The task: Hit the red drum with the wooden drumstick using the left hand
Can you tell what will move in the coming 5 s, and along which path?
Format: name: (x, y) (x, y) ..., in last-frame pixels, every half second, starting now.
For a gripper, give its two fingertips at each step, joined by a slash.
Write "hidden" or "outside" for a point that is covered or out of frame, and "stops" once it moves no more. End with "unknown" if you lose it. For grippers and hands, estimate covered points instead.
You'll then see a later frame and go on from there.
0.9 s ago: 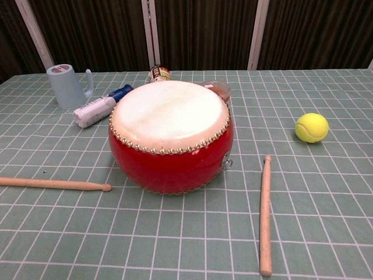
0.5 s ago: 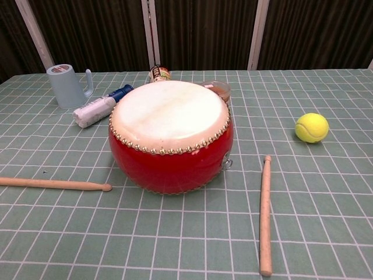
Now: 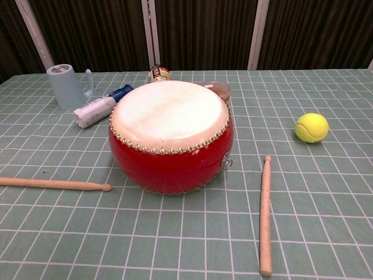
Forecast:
wooden drumstick: (55, 184) (55, 184) (55, 184) (55, 184) (55, 185) (56, 180) (60, 120) (70, 26) (87, 82) (83, 85) hidden
left gripper: outside outside outside (30, 170)/(24, 183) (36, 179)/(31, 189) (34, 174)/(31, 182) (28, 115)/(28, 126) (45, 31)/(52, 42) (68, 81)/(71, 92) (63, 82)/(65, 94) outside

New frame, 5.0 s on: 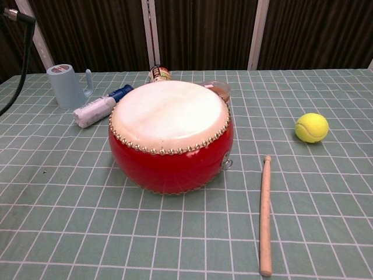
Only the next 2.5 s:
wooden drumstick: hidden (68, 114) (68, 69) (20, 104) (13, 157) (37, 188)
left gripper: outside (51, 115)/(52, 126) (44, 71)/(48, 85) (2, 103)/(4, 116) (6, 148)/(3, 159) (13, 150)/(0, 158)

